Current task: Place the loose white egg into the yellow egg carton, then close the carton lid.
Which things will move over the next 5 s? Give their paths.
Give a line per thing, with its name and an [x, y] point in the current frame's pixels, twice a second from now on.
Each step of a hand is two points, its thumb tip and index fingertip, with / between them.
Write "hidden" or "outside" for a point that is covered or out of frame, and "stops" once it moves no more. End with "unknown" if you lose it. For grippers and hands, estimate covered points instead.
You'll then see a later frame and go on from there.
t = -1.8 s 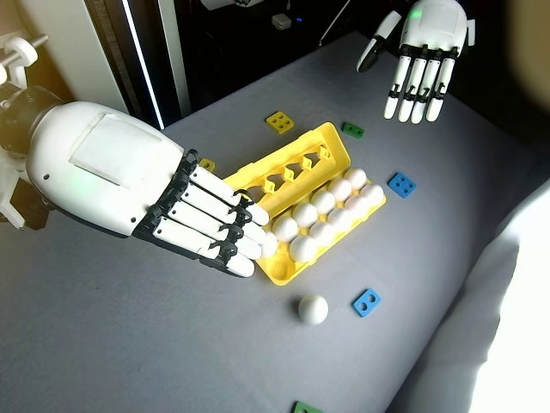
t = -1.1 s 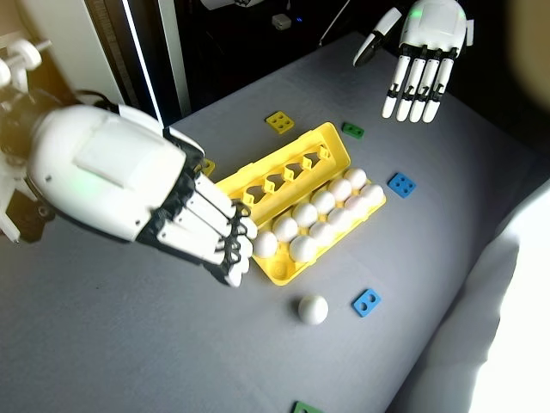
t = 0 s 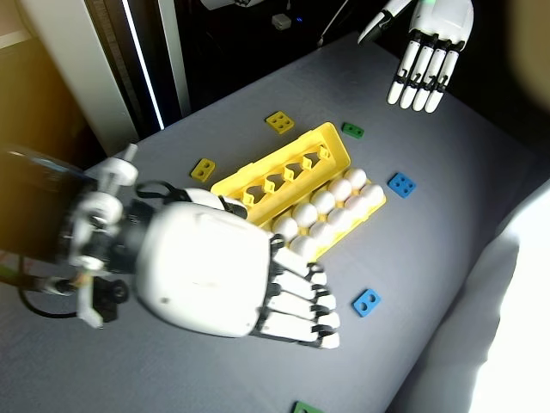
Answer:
left robot hand: [246, 213]/[323, 281] [280, 274]/[330, 284] [286, 293]/[321, 293] [288, 299]/[318, 295] [298, 307]/[329, 302] [305, 301]/[338, 295] [311, 292]/[343, 284] [310, 302]/[343, 296] [313, 309]/[347, 302] [318, 314]/[353, 305] [321, 312]/[356, 304]
right robot hand: [359, 43]/[391, 103] [341, 37]/[364, 100] [345, 35]/[367, 97] [346, 34]/[366, 98] [324, 41]/[339, 102] [323, 43]/[335, 104] [322, 43]/[336, 105] [324, 43]/[338, 106] stops

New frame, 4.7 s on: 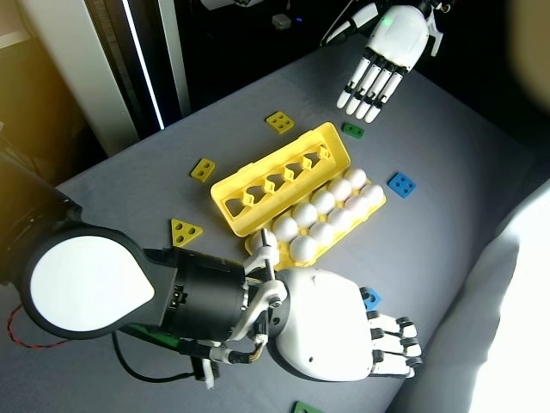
left robot hand: [320, 316]/[355, 306] [321, 310]/[356, 302] [323, 305]/[358, 298] [318, 304]/[353, 296] [314, 304]/[349, 296] [311, 303]/[346, 295] [307, 302]/[343, 294] [304, 302]/[340, 293] [301, 305]/[336, 297] [299, 309]/[332, 302] [298, 310]/[329, 303]

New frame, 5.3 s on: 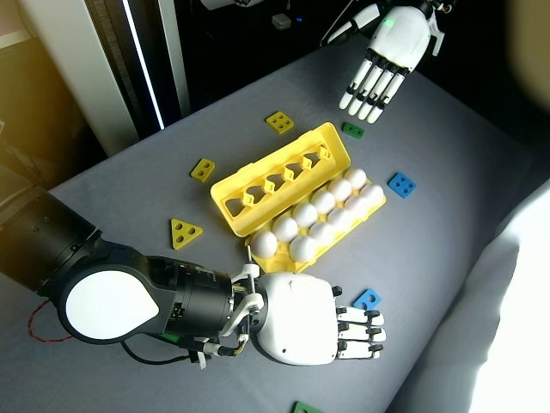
left robot hand: [297, 311]/[327, 304] [298, 314]/[328, 307] [301, 316]/[332, 309] [320, 277]/[351, 269] [319, 263]/[350, 256] [311, 258]/[341, 251] [297, 260]/[327, 253] [290, 262]/[321, 256] stops

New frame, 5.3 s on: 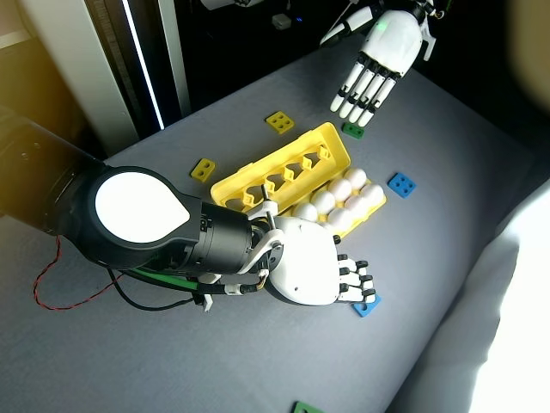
left robot hand: [291, 260]/[322, 253] [291, 260]/[322, 253] [291, 260]/[325, 251] [290, 259]/[328, 250] [291, 256]/[334, 247] [295, 248]/[351, 249] [277, 235]/[341, 254] [240, 211]/[306, 247] [223, 200]/[288, 249] [207, 190]/[271, 250] [203, 187]/[262, 253]
right robot hand: [321, 45]/[333, 110] [321, 45]/[333, 110] [321, 45]/[334, 110] [321, 45]/[334, 111] [322, 45]/[335, 111] [322, 45]/[335, 111] [319, 46]/[332, 112] [313, 52]/[325, 115] [308, 60]/[320, 122] [304, 69]/[314, 128] [298, 73]/[307, 133]

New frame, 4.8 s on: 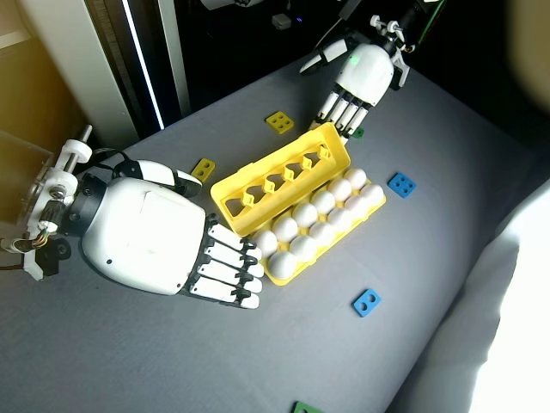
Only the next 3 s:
yellow egg carton lid: [280, 179] [284, 177] [313, 208] [319, 214] stops
left robot hand: [202, 186]/[261, 254] [204, 188]/[263, 253] [202, 188]/[262, 254] [201, 186]/[261, 253] [207, 166]/[267, 207] [223, 128]/[278, 147] [240, 86]/[291, 86]
right robot hand: [300, 73]/[309, 132] [296, 74]/[303, 136] [327, 88]/[348, 152] [337, 61]/[360, 125] [340, 22]/[362, 83] [342, 23]/[366, 80] [343, 34]/[372, 88]

